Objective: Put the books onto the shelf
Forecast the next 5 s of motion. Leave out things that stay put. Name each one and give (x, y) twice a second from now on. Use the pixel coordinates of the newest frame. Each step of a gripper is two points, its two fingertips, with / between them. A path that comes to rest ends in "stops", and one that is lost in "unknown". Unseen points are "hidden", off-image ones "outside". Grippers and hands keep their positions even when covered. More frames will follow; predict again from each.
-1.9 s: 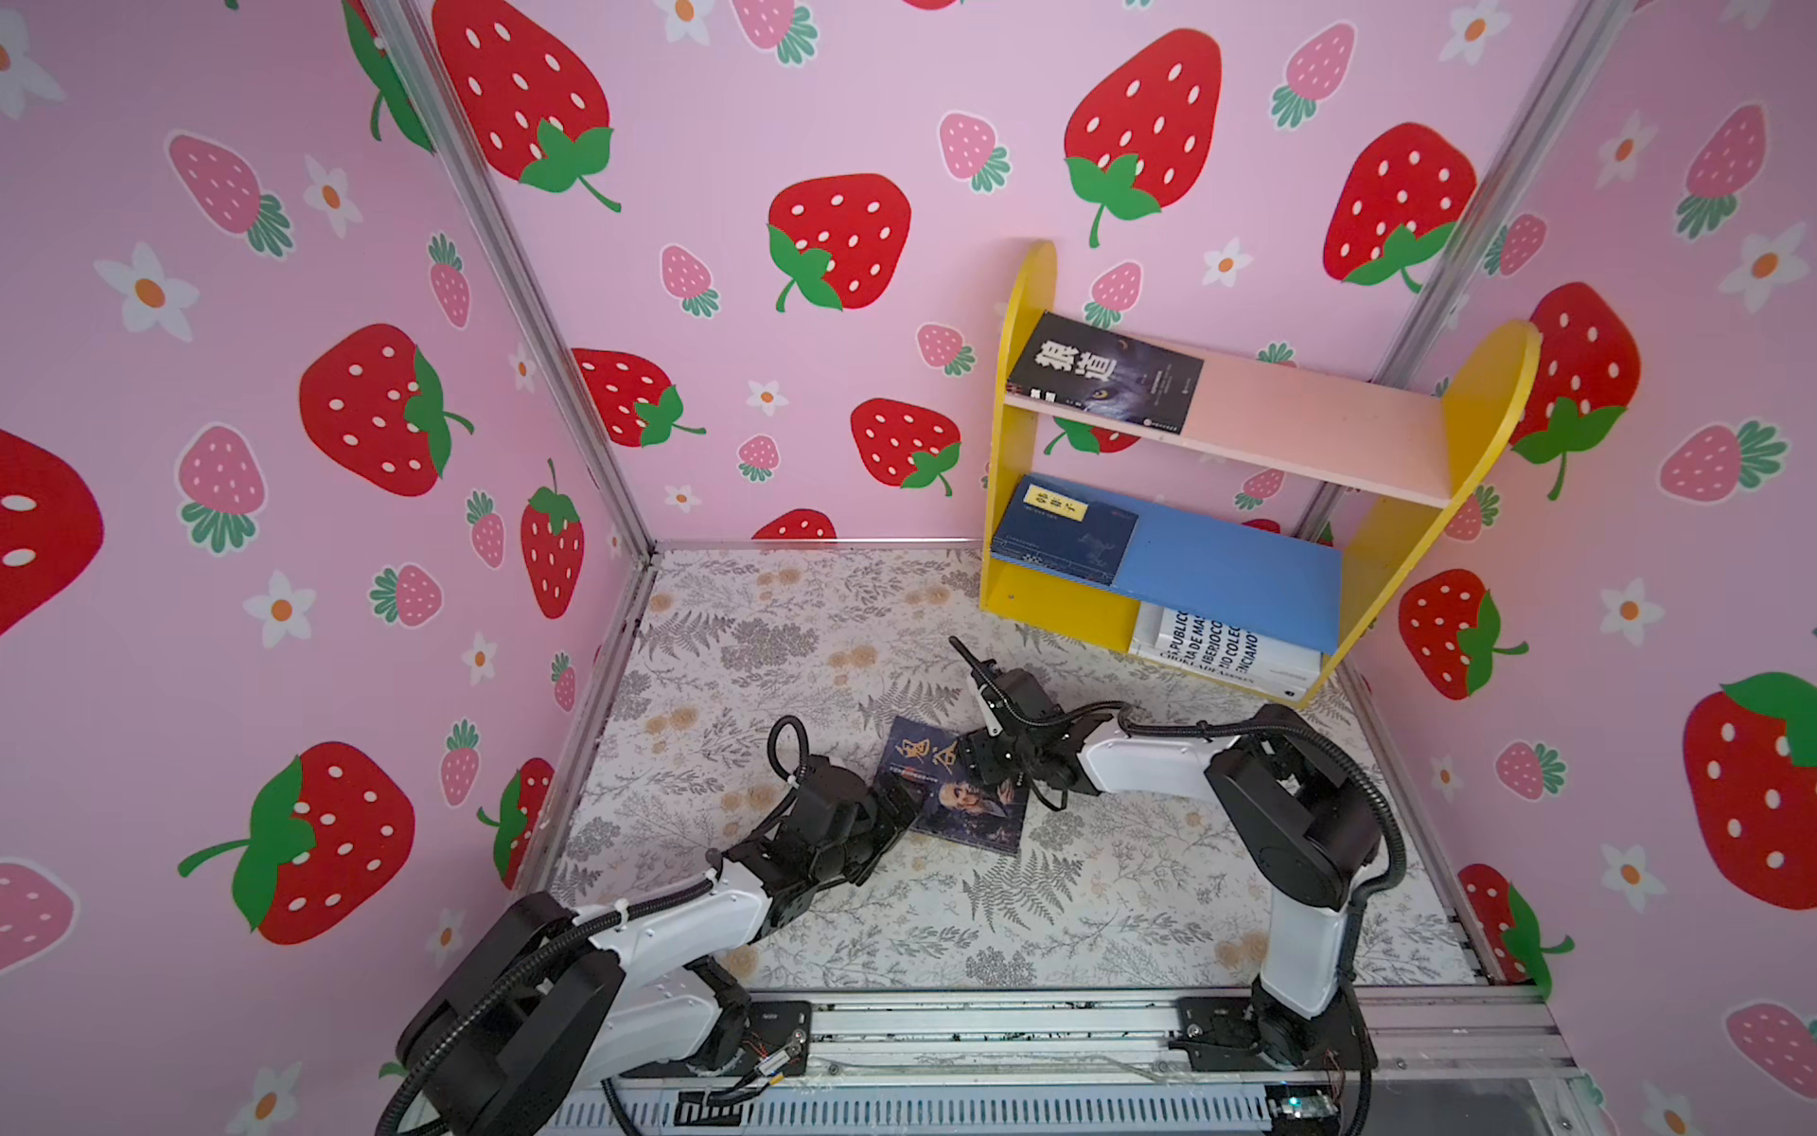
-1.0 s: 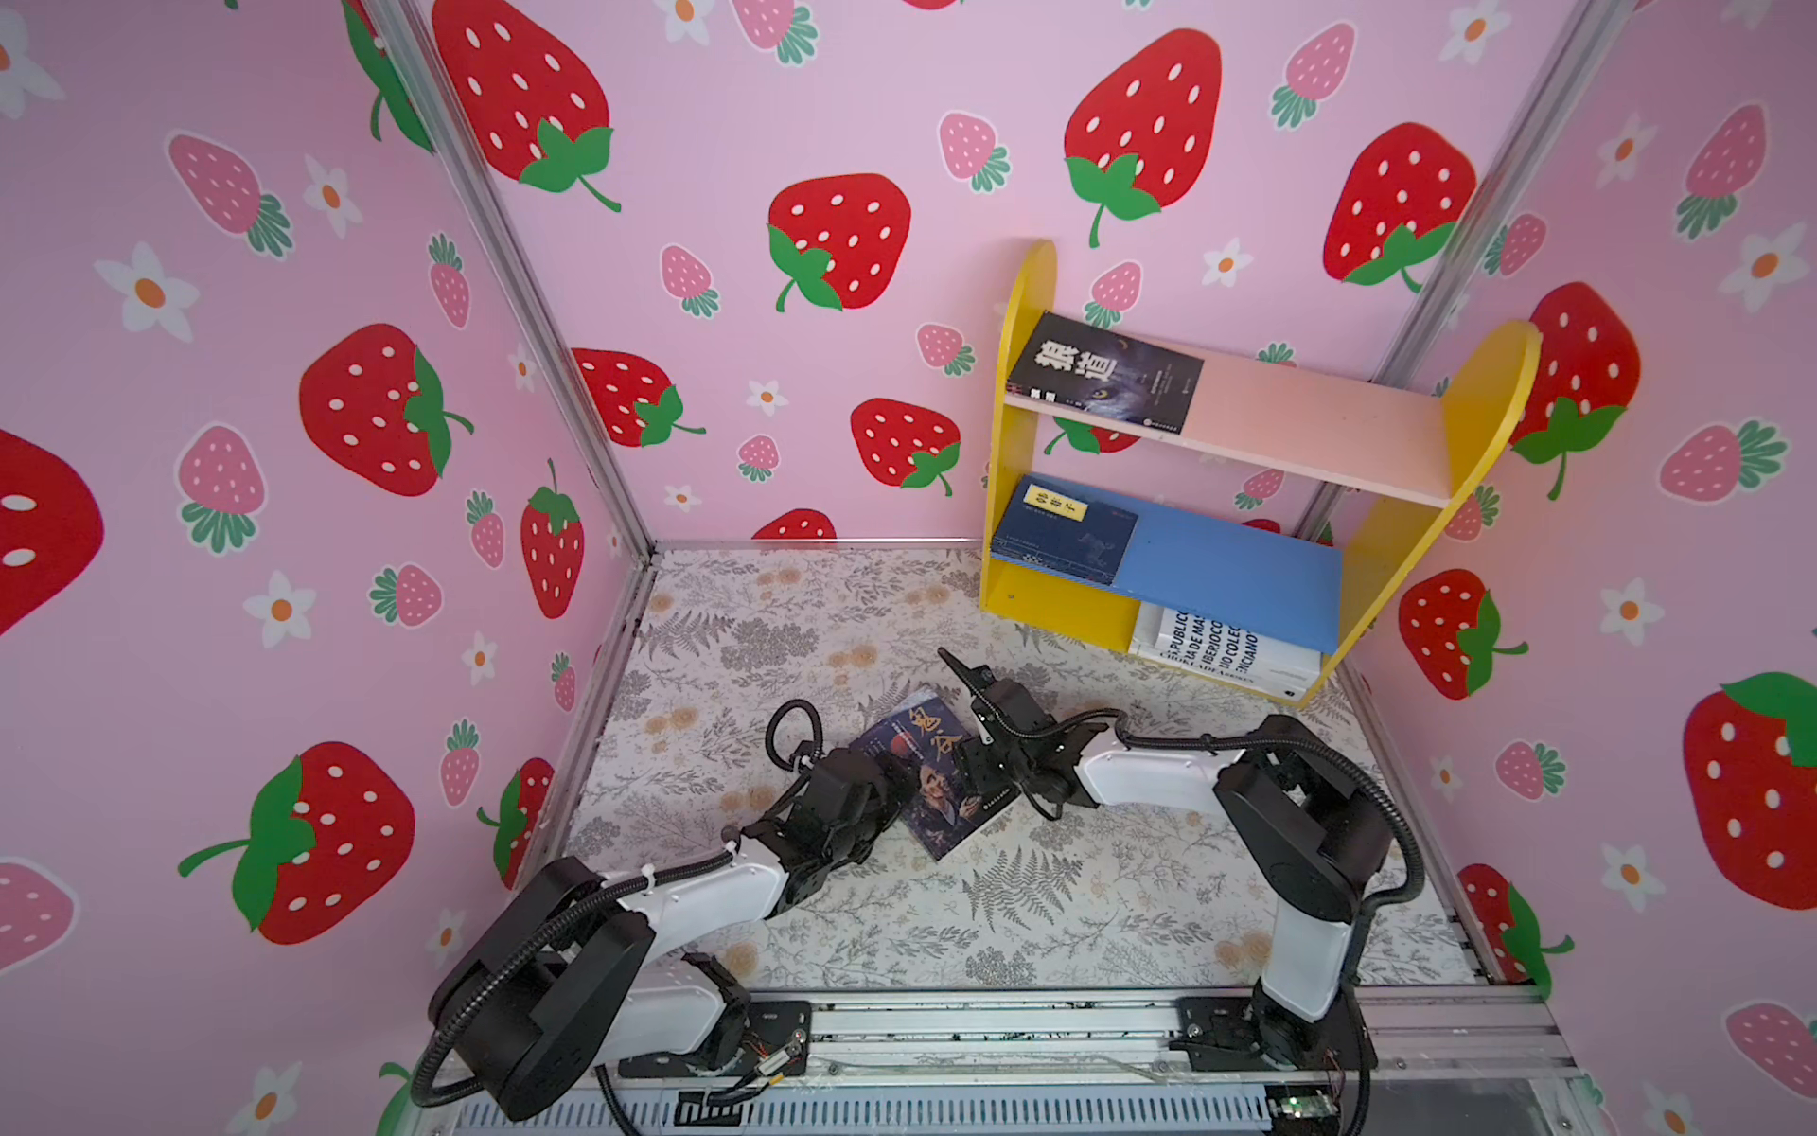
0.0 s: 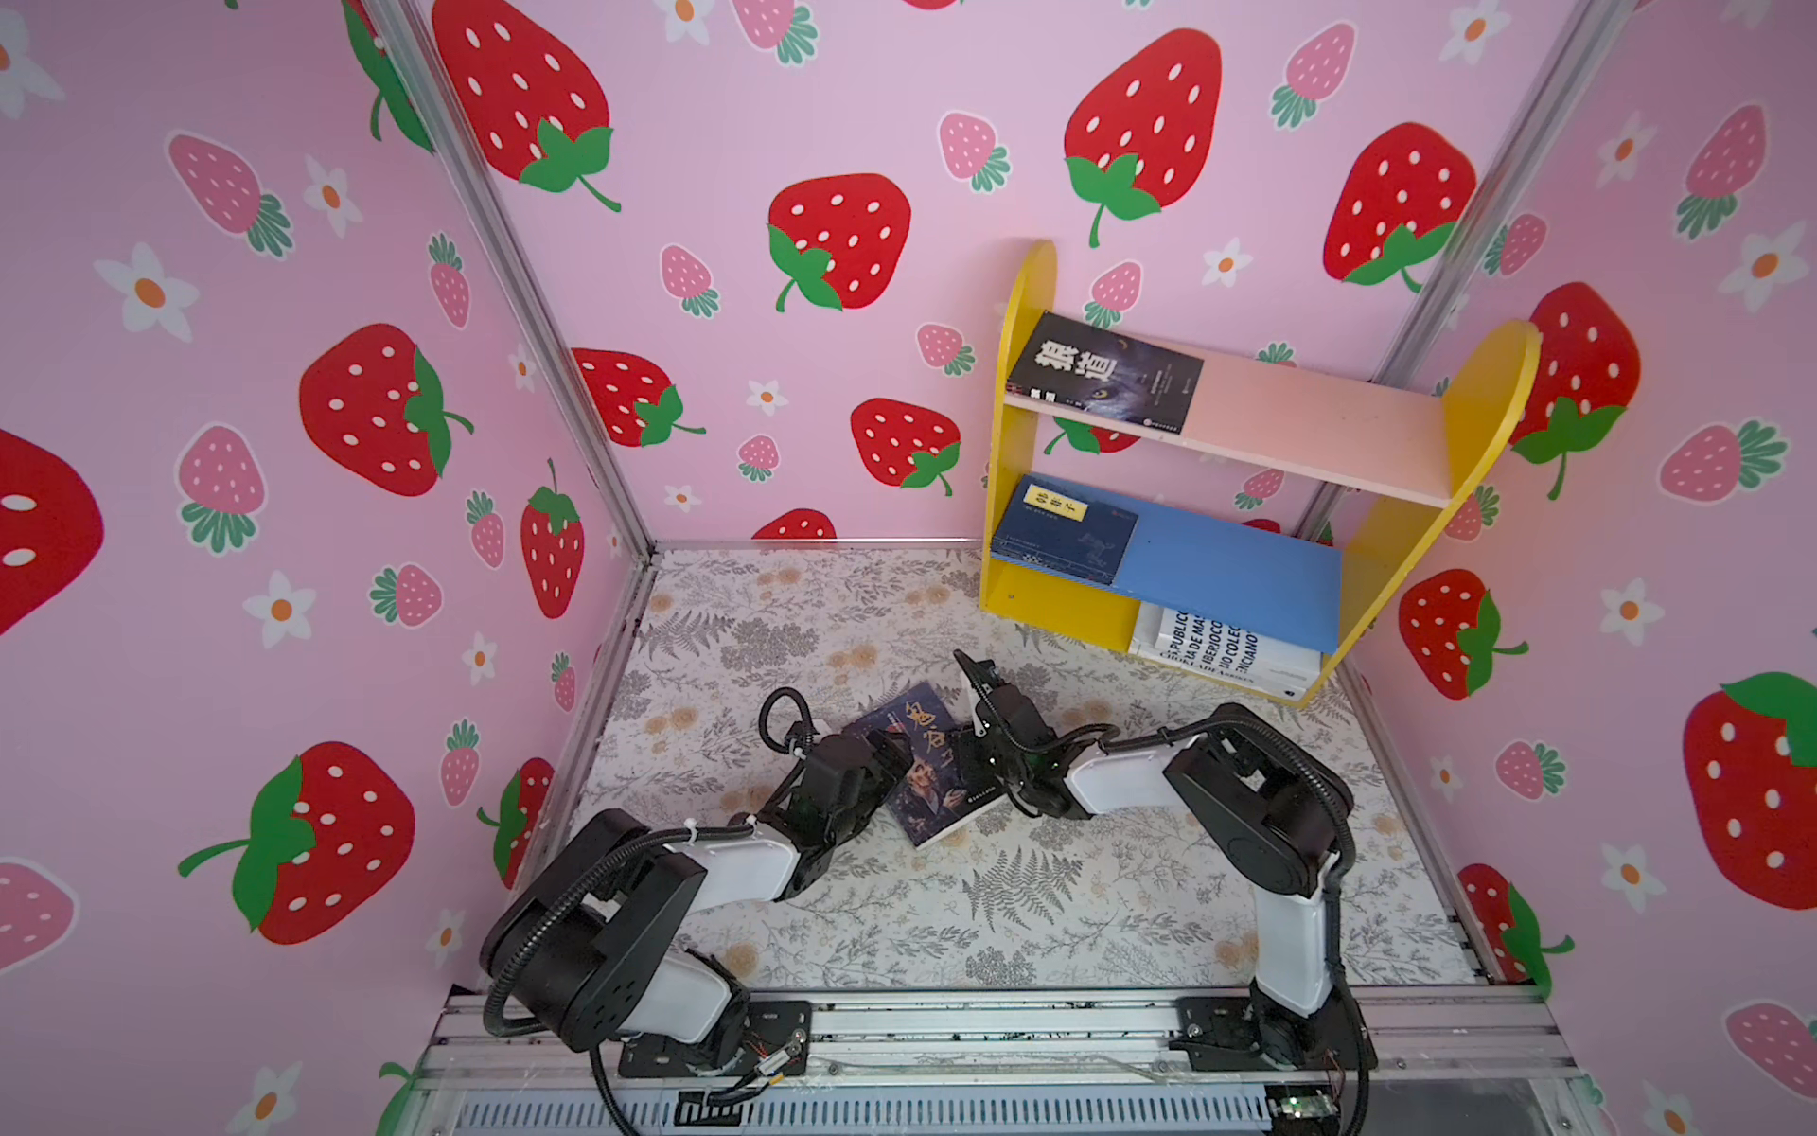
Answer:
purple book with gold lettering: (923, 764) (909, 758) (906, 758) (923, 758) (926, 730) (892, 619) (899, 580) (910, 563) (925, 561) (950, 564) (975, 566)
robot's left gripper: (875, 782)/(907, 740) (892, 759)/(915, 726) (895, 778)/(908, 759) (902, 777)/(906, 772) (907, 739)/(911, 734) (872, 625)/(876, 621) (885, 603)/(889, 599) (893, 585)/(896, 580) (907, 585)/(909, 581) (936, 587)/(938, 583) (953, 595)/(962, 581)
robot's right gripper: (945, 744)/(960, 740) (935, 747)/(950, 743) (931, 751)/(948, 747) (930, 761)/(968, 749) (1022, 691)/(1070, 691) (1003, 701)/(1015, 700) (940, 690)/(932, 692) (925, 639)/(922, 644) (967, 625)/(969, 631) (987, 609)/(988, 616) (1026, 598)/(1026, 600)

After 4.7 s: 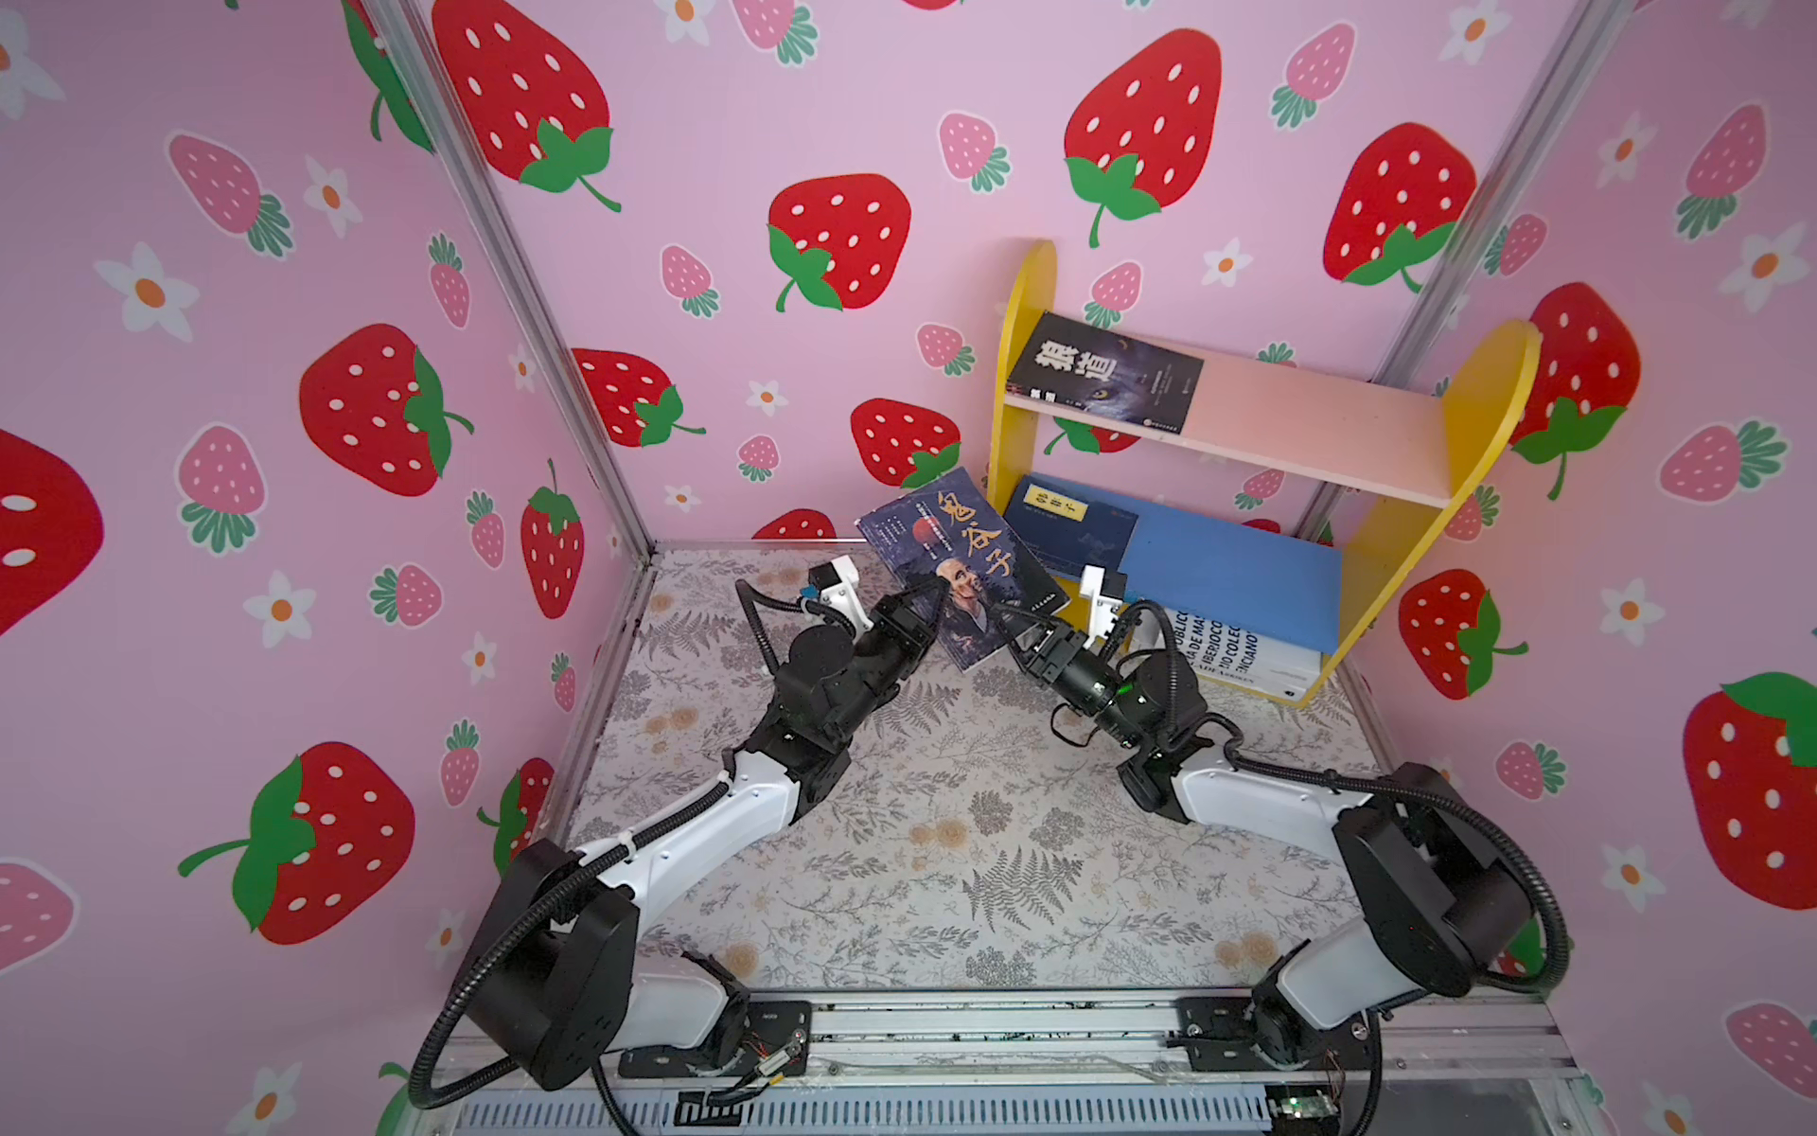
purple book with gold lettering: (960, 568) (985, 565) (1014, 546) (1058, 465) (1101, 383) stops
robot's left gripper: (944, 587)/(946, 583) (953, 578)/(964, 557) (981, 559)/(985, 547) (1013, 489)/(1015, 485) (1065, 378)/(1067, 374) (1090, 370)/(1094, 365) (1084, 380)/(1087, 374) (1080, 379)/(1082, 373) (1077, 383)/(1080, 377) (1073, 387)/(1077, 379) (1059, 387)/(1071, 364)
robot's right gripper: (995, 604)/(995, 608) (1041, 590)/(1041, 593) (1053, 593)/(1053, 597) (1080, 510)/(1082, 522) (1135, 431)/(1156, 447) (1192, 414)/(1257, 431) (1155, 428)/(1231, 430) (1125, 465)/(1203, 452) (1130, 484)/(1209, 467) (1123, 438)/(1201, 425) (1124, 410)/(1197, 400)

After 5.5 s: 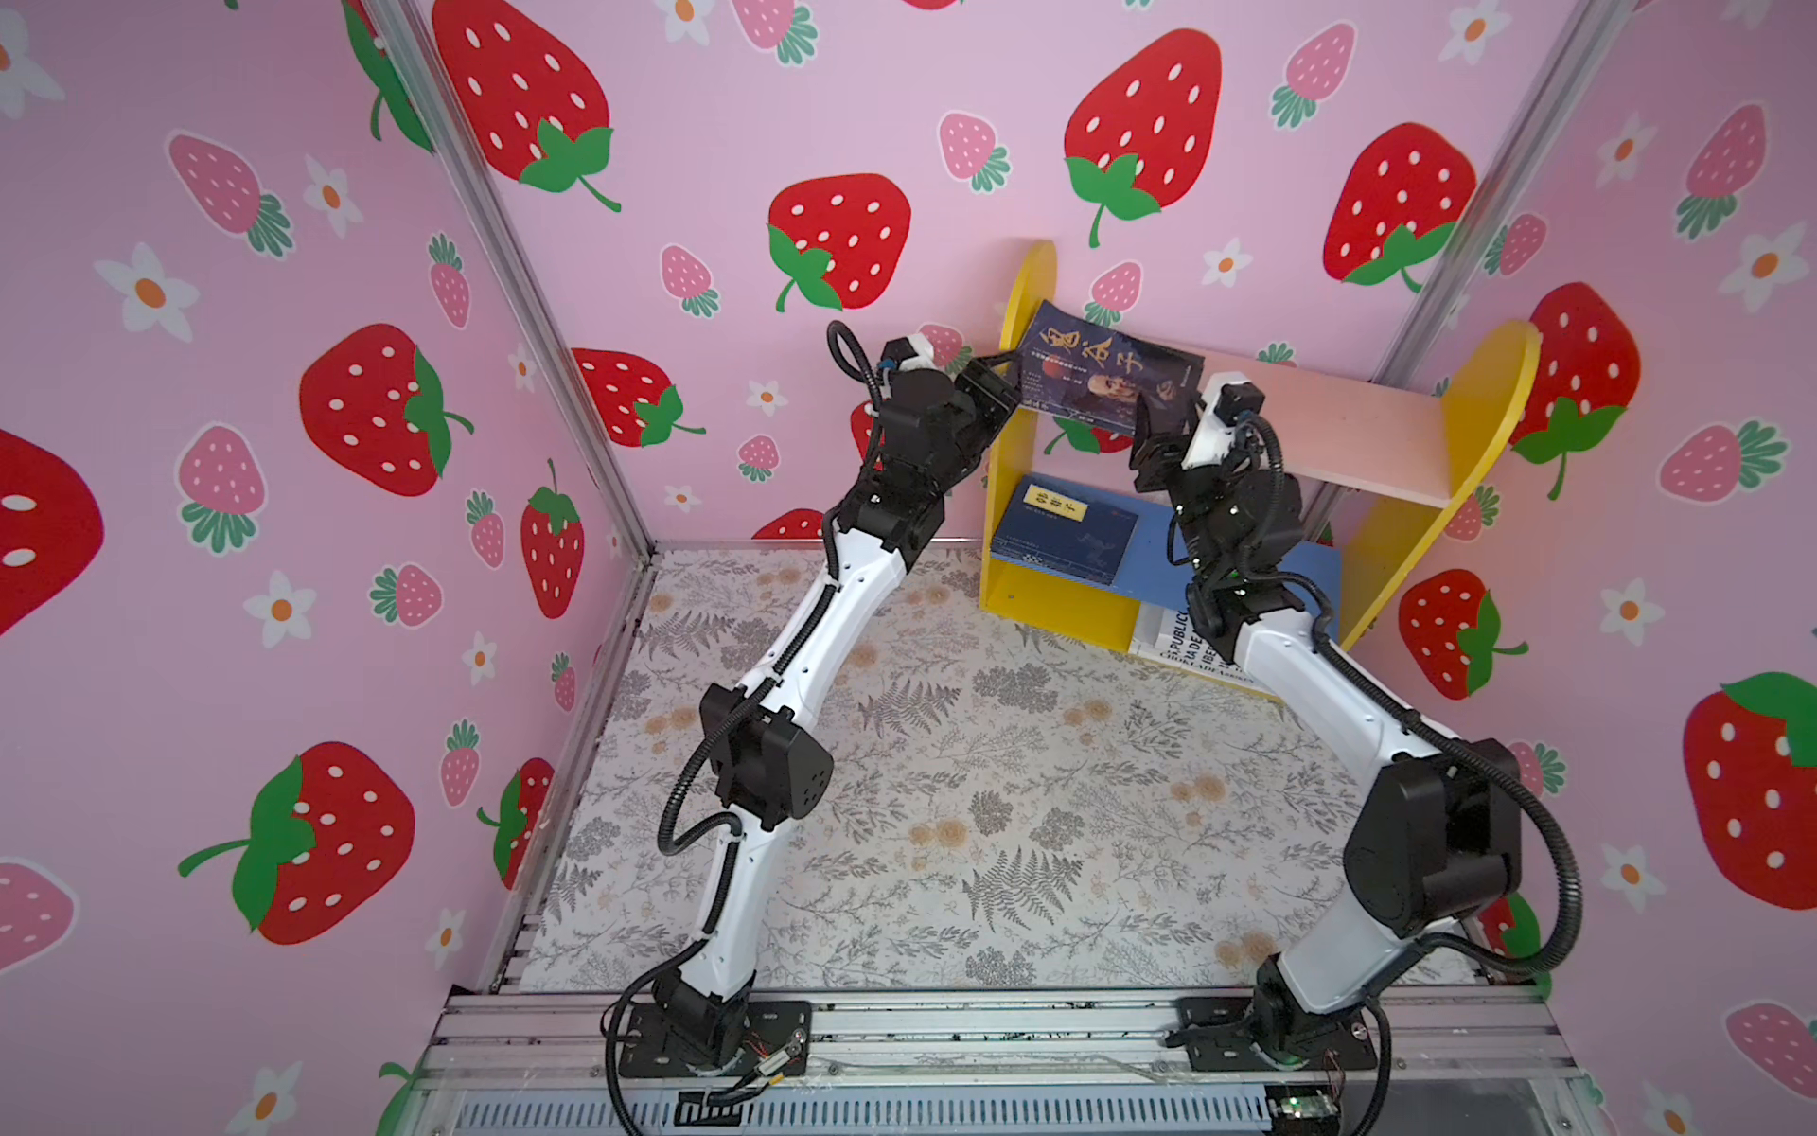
robot's left gripper: (1005, 383)/(1022, 357) (983, 425)/(1007, 404) (995, 415)/(1018, 401) (1015, 412)/(1024, 406) (1006, 396)/(1015, 387) (998, 390)/(1005, 382) (995, 401)/(1002, 393) (982, 410)/(989, 402) (963, 409)/(970, 400) stops
robot's right gripper: (1144, 394)/(1189, 390) (1146, 385)/(1185, 384) (1149, 381)/(1185, 380) (1151, 373)/(1182, 372) (1154, 356)/(1184, 357) (1155, 346)/(1185, 348) (1140, 346)/(1189, 347) (1106, 366)/(1185, 362) (1108, 367)/(1189, 359) (1108, 373)/(1189, 364) (1131, 386)/(1213, 378)

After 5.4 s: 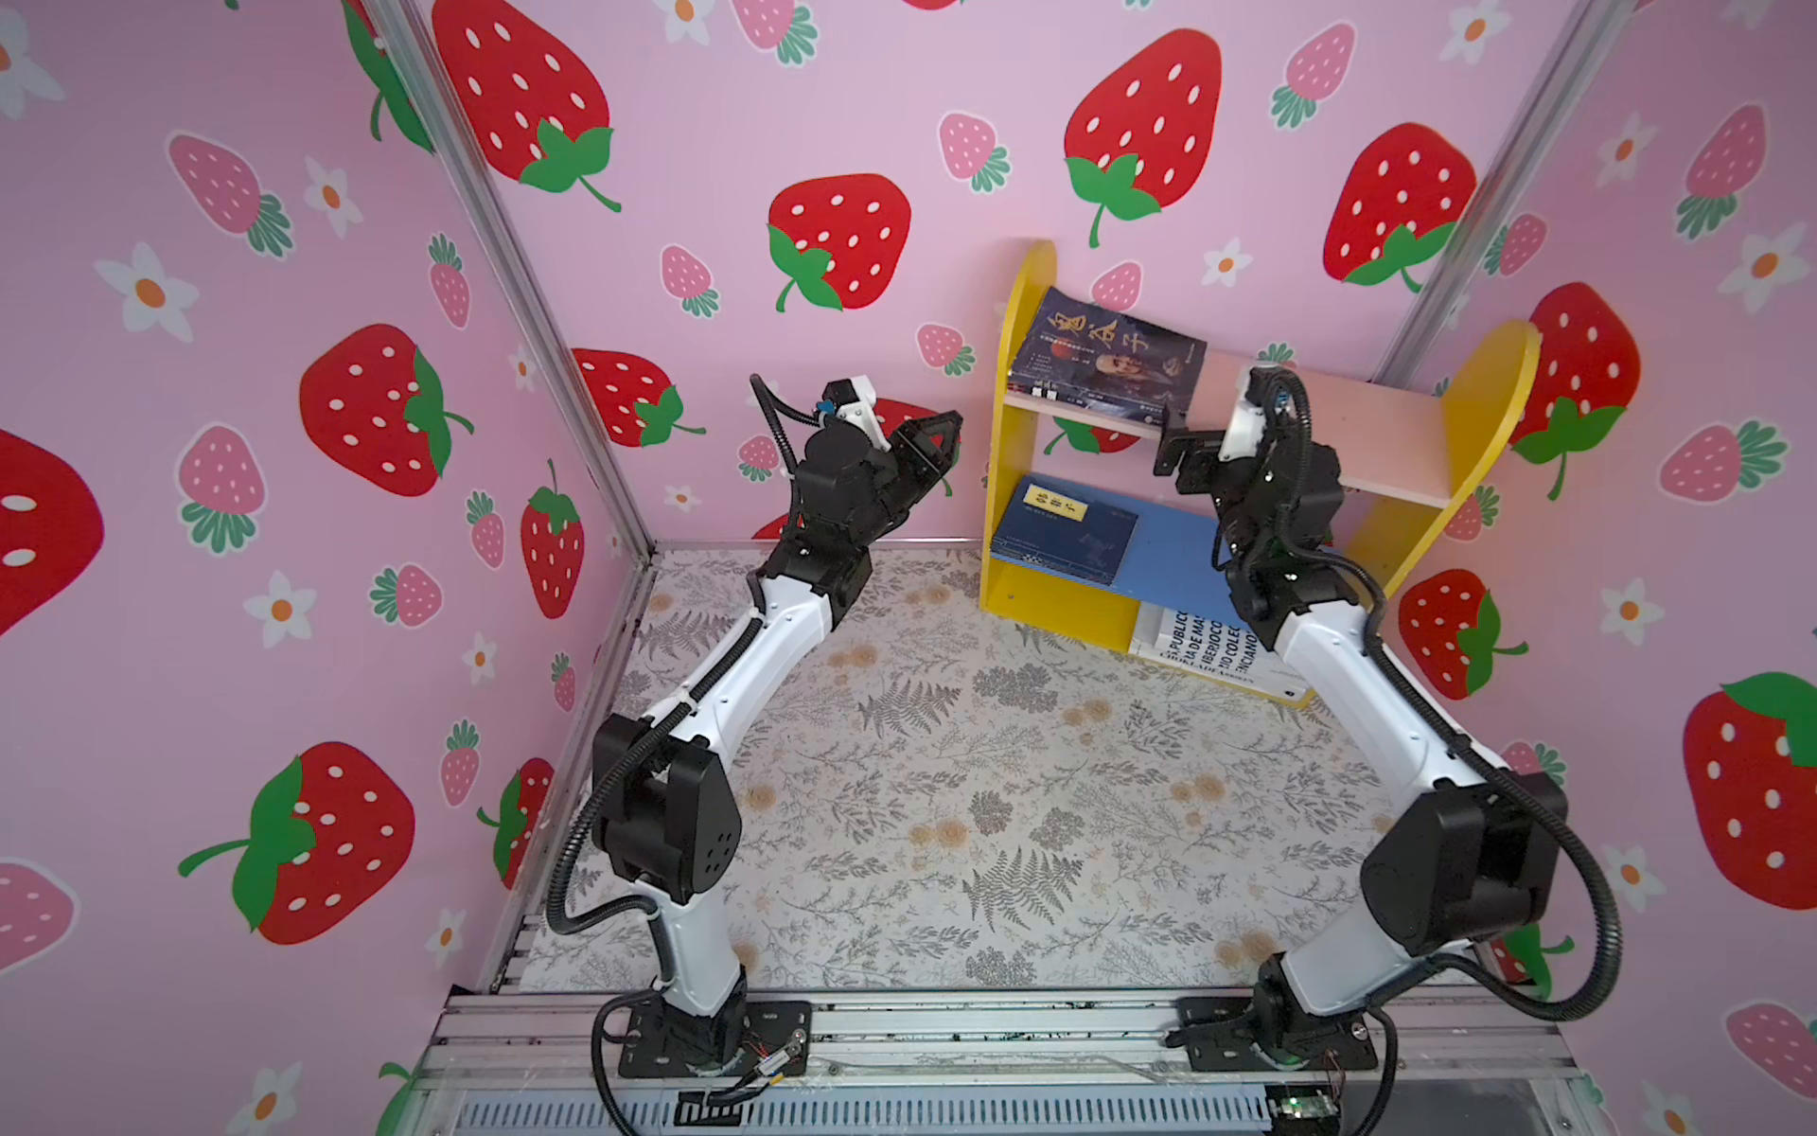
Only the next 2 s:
robot's left gripper: (951, 425)/(959, 416) (853, 536)/(889, 519) (719, 704)/(789, 692) (695, 728)/(760, 713) (704, 716)/(769, 703)
robot's right gripper: (1170, 405)/(1254, 403) (1212, 553)/(1300, 553) (1198, 689)/(1273, 701) (1208, 662)/(1284, 675) (1210, 690)/(1287, 699)

